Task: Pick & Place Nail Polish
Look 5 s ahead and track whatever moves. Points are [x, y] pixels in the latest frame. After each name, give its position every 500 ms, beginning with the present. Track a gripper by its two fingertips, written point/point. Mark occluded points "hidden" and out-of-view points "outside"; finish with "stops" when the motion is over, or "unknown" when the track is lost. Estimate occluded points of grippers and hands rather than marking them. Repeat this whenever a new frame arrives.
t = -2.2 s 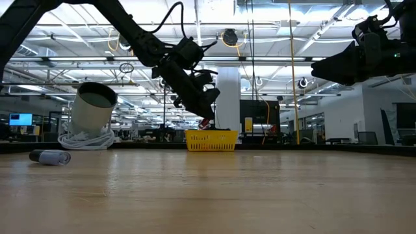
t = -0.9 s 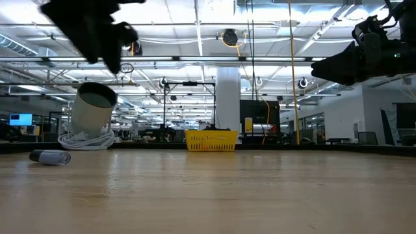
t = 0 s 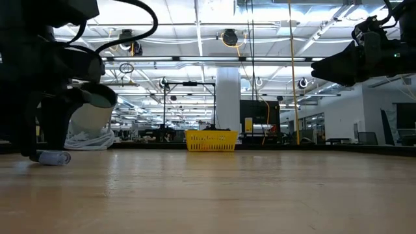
lavender nail polish bottle with black cap: [50, 157] [53, 157] [57, 157] [74, 156] [137, 101] hidden hidden hidden hidden hidden hidden
robot's left gripper: [57, 150]/[31, 154] [60, 160]/[32, 164] [63, 160]/[41, 162] [53, 169]/[46, 170] [120, 117]/[118, 114] outside outside outside outside outside outside

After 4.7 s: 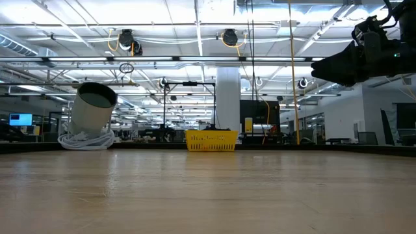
lavender nail polish bottle with black cap: hidden hidden hidden hidden [202, 52] [203, 84] [215, 119] hidden hidden hidden hidden
robot's left gripper: outside outside outside outside [205, 47]/[207, 45] [200, 82]/[201, 81] [214, 127]/[216, 127] [213, 129]/[219, 130] [199, 98]/[209, 96] [115, 83]/[125, 78] outside

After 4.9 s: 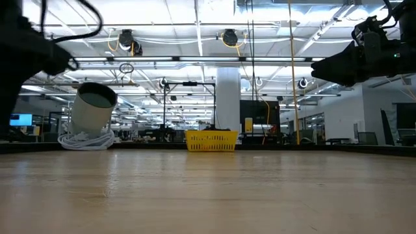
purple nail polish bottle: hidden hidden hidden hidden hidden hidden hidden [1, 153] [60, 132] [151, 51] hidden
robot's left gripper: outside/[4, 123] outside outside/[8, 156] outside/[25, 156] outside outside outside outside [37, 146]/[38, 146] [141, 74]/[141, 71] outside

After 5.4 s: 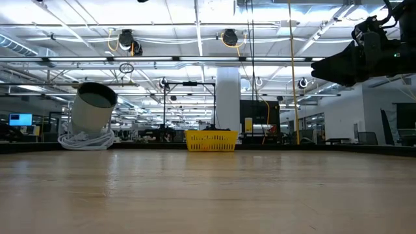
purple nail polish bottle: hidden hidden [201, 36] [197, 68] [208, 98] [217, 120] hidden hidden hidden hidden hidden
robot's left gripper: outside outside [204, 52]/[205, 51] [196, 77]/[197, 76] [214, 116]/[215, 116] [210, 129]/[212, 129] [209, 127]/[215, 126] [204, 70]/[210, 63] [167, 50]/[164, 33] [48, 88]/[19, 74] outside

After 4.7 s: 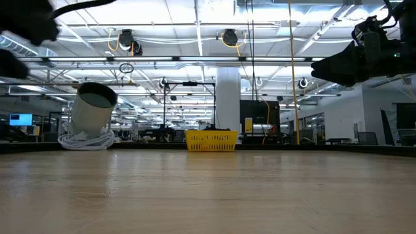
dark blue nail polish bottle: hidden hidden hidden hidden [162, 56] hidden hidden hidden hidden hidden [214, 47]
robot's left gripper: outside outside outside outside [94, 104]/[93, 101] outside outside outside outside outside [214, 74]/[216, 73]

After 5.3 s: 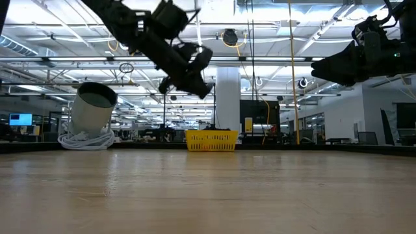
robot's left gripper: [207, 93]/[209, 92] [208, 116]/[210, 115] [200, 119]/[211, 115] [209, 67]/[213, 51] [141, 19]/outside [115, 56]/[108, 41] [114, 63]/[107, 52] stops

